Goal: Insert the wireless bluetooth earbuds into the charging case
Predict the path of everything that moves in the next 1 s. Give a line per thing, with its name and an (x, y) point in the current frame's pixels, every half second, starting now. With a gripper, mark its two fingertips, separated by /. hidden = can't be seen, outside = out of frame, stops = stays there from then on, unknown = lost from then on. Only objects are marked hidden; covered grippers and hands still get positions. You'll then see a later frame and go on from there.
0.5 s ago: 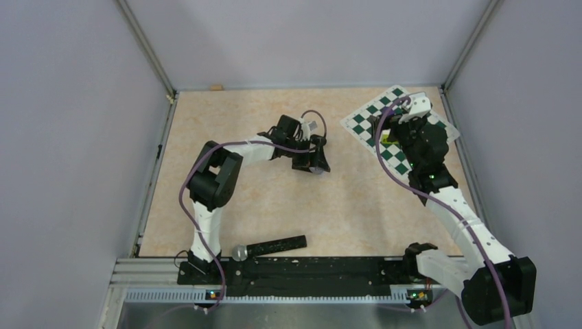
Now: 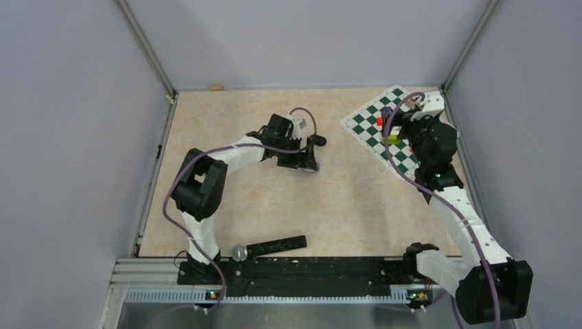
robot's left gripper: (297, 167)/(317, 168) (232, 102)/(258, 104) (188, 99)/(222, 108)
robot's right gripper: (384, 111)/(415, 107) (374, 113)/(400, 106) (370, 106)/(398, 94)

